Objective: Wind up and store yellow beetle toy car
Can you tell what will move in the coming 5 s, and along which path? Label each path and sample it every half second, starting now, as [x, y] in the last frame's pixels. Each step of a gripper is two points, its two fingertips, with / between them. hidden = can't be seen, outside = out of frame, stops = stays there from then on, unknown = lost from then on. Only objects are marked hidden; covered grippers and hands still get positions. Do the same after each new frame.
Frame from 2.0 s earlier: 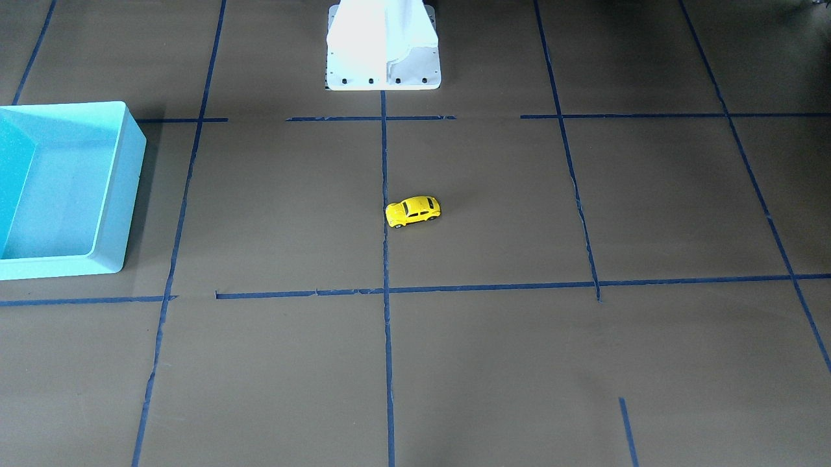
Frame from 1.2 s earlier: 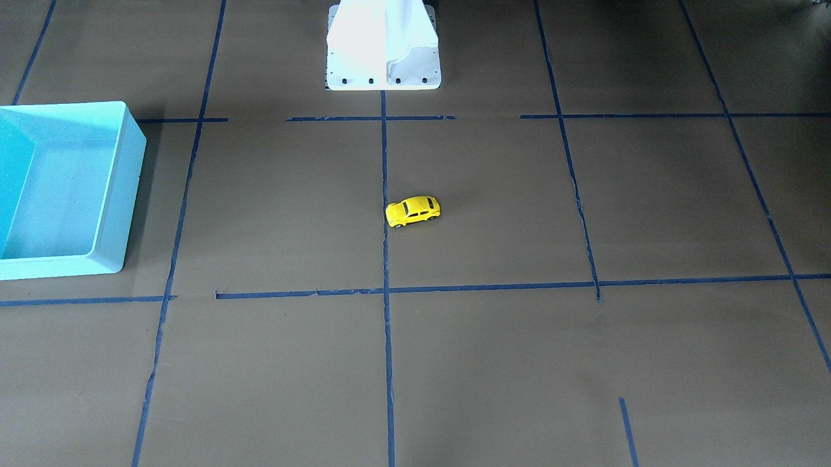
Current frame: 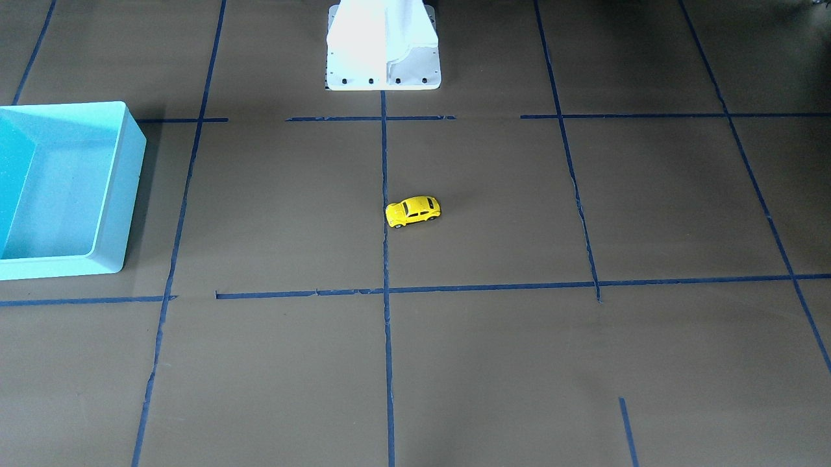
robot's left gripper: outside [827, 204]/[770, 181] [639, 218]/[597, 176] [523, 197]/[495, 151] [476, 185]/[460, 140] [436, 207]/[424, 164] [424, 219]/[413, 178] [424, 227]/[414, 187] [419, 233]/[409, 193] [415, 236]/[405, 197] [411, 235]/[403, 199]

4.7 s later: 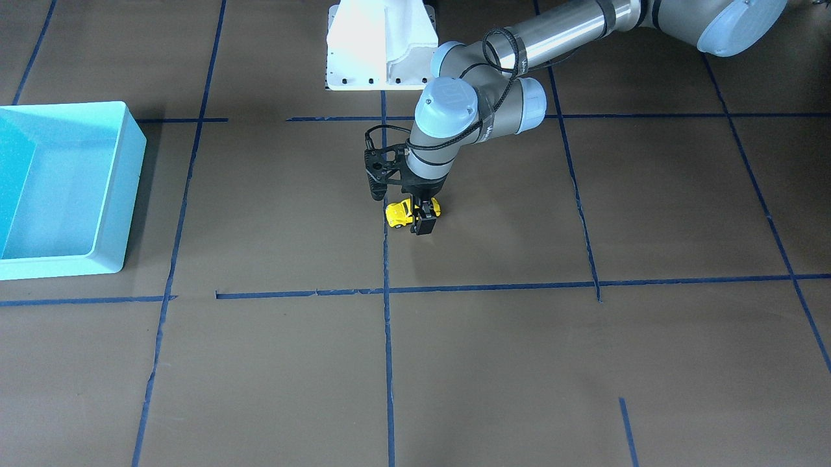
yellow beetle toy car: [413, 211] [412, 210] [411, 209] [404, 206] [384, 197] [377, 194] [378, 194] [396, 201] [414, 203] [433, 199] [441, 197]
robot's left gripper: [413, 236]/[404, 198] [411, 235]/[402, 200] [405, 227]/[401, 209] [400, 222]/[397, 203] [377, 211]/[376, 192] [359, 198]/[360, 180] [366, 207]/[368, 189] [382, 214]/[383, 197] [402, 217]/[403, 199] [426, 210]/[426, 192] [434, 208]/[434, 191]

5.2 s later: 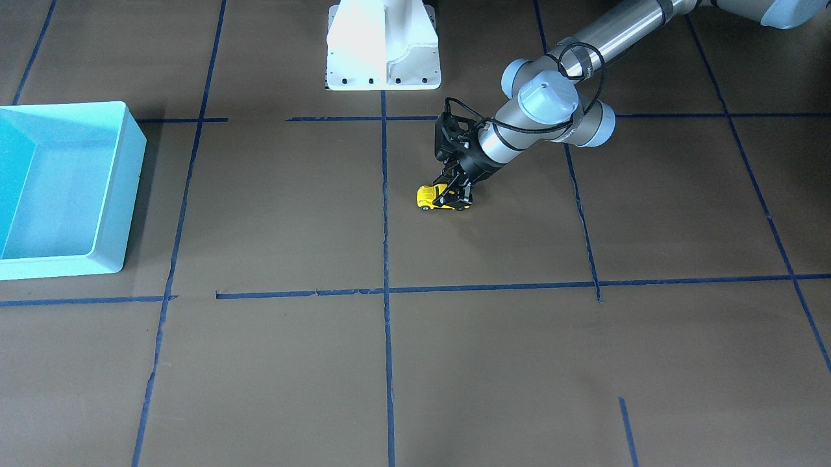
yellow beetle toy car: [443, 197] [460, 197] [478, 197] [455, 198] [396, 198] [261, 198] [222, 199] [209, 200] stops
robot's left gripper: [437, 208]/[438, 191] [447, 208]/[447, 191] [466, 208]/[465, 192] [514, 204]/[510, 170] [541, 196]/[536, 160] [564, 187]/[557, 150] [606, 164]/[594, 126] [726, 143]/[690, 108] outside/[808, 94] outside outside

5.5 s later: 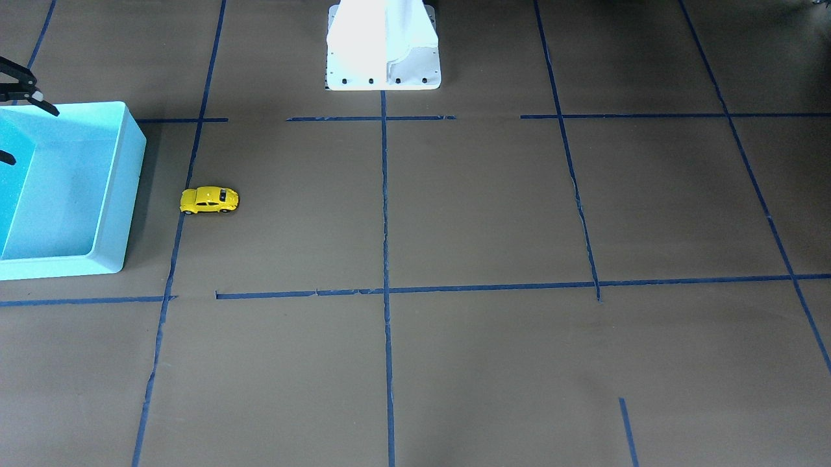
robot's right gripper: [64, 114]/[24, 159] [115, 121]/[81, 168] [160, 132]/[136, 174] [192, 136]/[178, 174] [201, 144]/[191, 180] [204, 154]/[196, 190] [207, 161]/[200, 197] [206, 166]/[200, 202] [206, 173]/[200, 209] [214, 178]/[209, 214] [211, 176]/[208, 212]

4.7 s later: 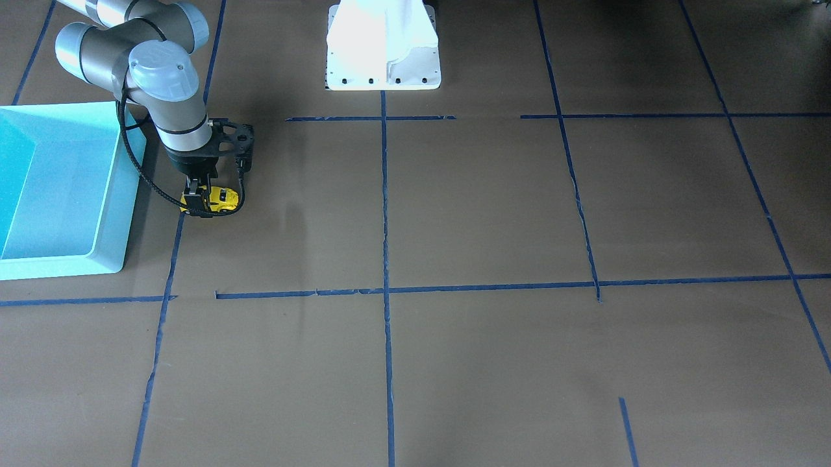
yellow beetle toy car: [209, 200] [210, 198] [210, 195] [202, 196] [169, 188] [97, 162] [58, 162] [51, 169] [46, 175] [48, 180] [55, 182]
robot's right gripper: [212, 178]/[208, 214] [210, 176]/[207, 212] [212, 181]/[210, 205] [206, 186]/[203, 205] [176, 175]/[171, 196] [106, 152]/[102, 174] [54, 154]/[50, 174] [46, 163]/[41, 182] [44, 166]/[38, 186] [50, 171]/[45, 191] [59, 171]/[55, 191]

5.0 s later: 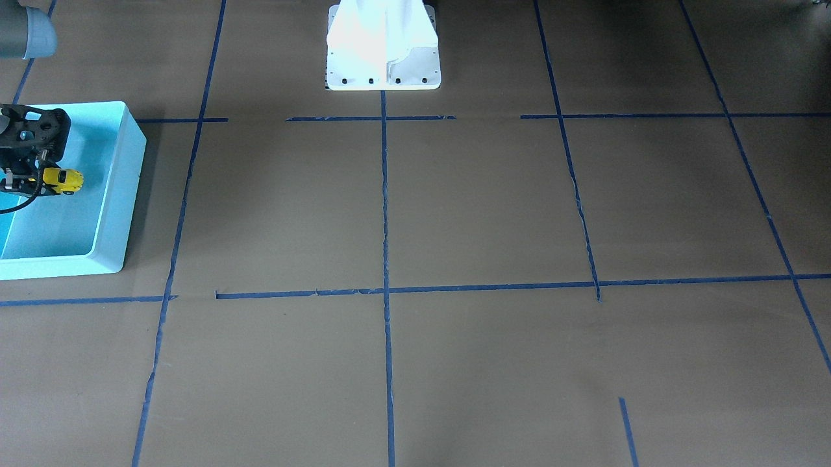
yellow beetle toy car: [55, 182] [71, 201] stops
robot's right gripper: [59, 171]/[55, 191] [62, 163]/[57, 193] [69, 149]/[62, 190] [20, 144]/outside outside outside outside outside stops

